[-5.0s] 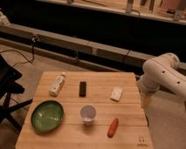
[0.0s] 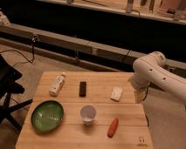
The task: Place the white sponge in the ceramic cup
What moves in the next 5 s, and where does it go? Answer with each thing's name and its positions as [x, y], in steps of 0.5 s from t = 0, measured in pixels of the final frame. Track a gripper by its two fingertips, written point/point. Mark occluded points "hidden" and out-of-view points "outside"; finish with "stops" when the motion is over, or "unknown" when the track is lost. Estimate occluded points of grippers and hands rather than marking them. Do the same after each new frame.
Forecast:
robot's right gripper: [136, 101]/[128, 82] [135, 101]/[126, 82] [133, 100]/[124, 81] [131, 99]/[121, 81] [129, 98]/[119, 81] [127, 98]/[117, 81] [126, 97]/[116, 81] [125, 97]/[114, 81] [124, 96]/[113, 82] [124, 96]/[113, 83] [123, 96]/[111, 83]

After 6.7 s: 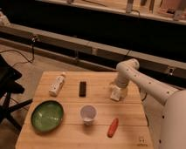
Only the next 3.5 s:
white sponge: [117, 94] [116, 92] [115, 90] [114, 89] [113, 87] [113, 85] [112, 83] [111, 82]
robot's right gripper: [122, 97]/[110, 85] [122, 99]/[111, 88] [117, 96]/[114, 93] [116, 91]/[115, 91] [115, 81]/[114, 80] [111, 78]/[110, 77] [111, 80]/[110, 79] [111, 82]/[110, 81]

